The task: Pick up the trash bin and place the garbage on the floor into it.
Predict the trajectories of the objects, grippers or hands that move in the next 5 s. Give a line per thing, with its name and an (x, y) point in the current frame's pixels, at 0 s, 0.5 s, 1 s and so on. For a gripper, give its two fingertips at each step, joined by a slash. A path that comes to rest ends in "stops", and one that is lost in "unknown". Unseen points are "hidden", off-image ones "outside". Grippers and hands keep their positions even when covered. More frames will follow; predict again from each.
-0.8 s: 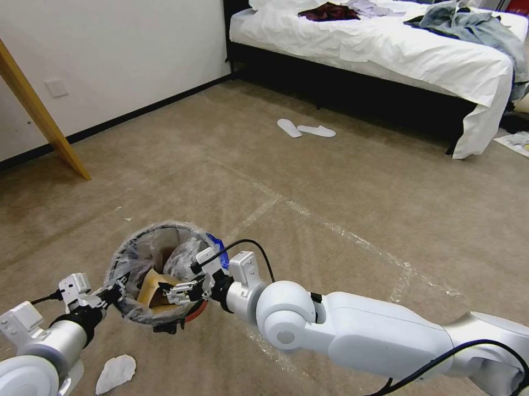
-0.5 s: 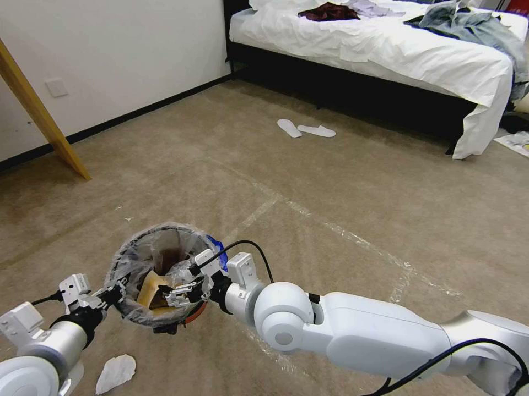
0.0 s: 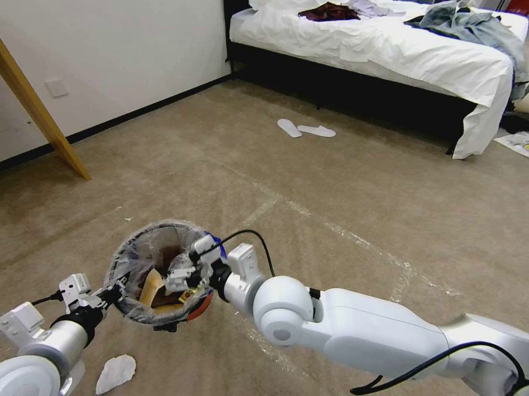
red trash bin with plastic liner: (164, 276) (163, 276) (161, 275) (161, 274) (161, 274) (158, 276) (156, 277) stops
robot's left gripper: (127, 274)/(127, 274) (124, 276)/(125, 275) (121, 274)/(121, 274) (120, 273)/(121, 273) (120, 273)/(121, 272) (118, 276)/(119, 275) (116, 278)/(116, 277) stops
robot's right gripper: (196, 241)/(158, 263) (196, 204)/(157, 220) (323, 112)/(290, 115) (463, 139)/(410, 140) (464, 186)/(409, 182) (459, 198)/(404, 195) (456, 199)/(402, 196) (445, 201)/(393, 199) (434, 202)/(383, 201) (423, 203)/(375, 203) (420, 204)/(372, 204)

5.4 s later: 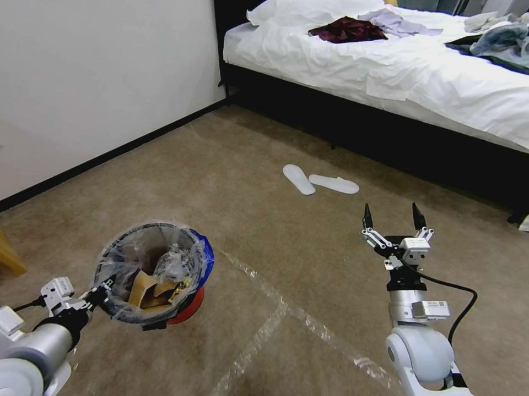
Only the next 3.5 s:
robot's right gripper: (415, 206)/(368, 206) (411, 208)/(365, 208) (410, 209)/(364, 209) (409, 210)/(363, 210) (400, 214)/(356, 214) (404, 216)/(360, 216) (403, 222)/(359, 222) (402, 222)/(359, 222)

